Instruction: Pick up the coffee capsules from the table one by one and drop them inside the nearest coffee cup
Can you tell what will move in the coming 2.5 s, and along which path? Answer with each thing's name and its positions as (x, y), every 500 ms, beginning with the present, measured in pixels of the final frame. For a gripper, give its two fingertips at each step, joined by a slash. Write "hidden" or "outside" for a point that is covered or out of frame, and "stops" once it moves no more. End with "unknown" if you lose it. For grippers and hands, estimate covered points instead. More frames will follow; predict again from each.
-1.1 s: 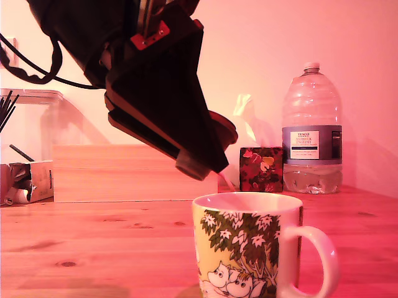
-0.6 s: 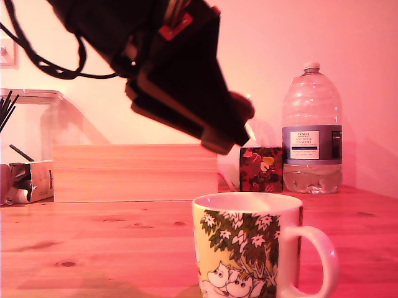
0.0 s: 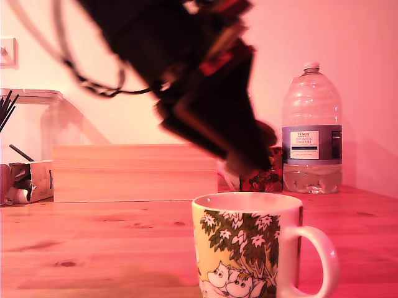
coffee capsule: (250, 149) (255, 145) (244, 165) hidden hidden hidden
black robot gripper: (267, 168)/(241, 164) (270, 167)/(244, 162) (263, 187)/(234, 180) (277, 186)/(240, 183) (250, 138)/(221, 134) (223, 91)/(202, 85)

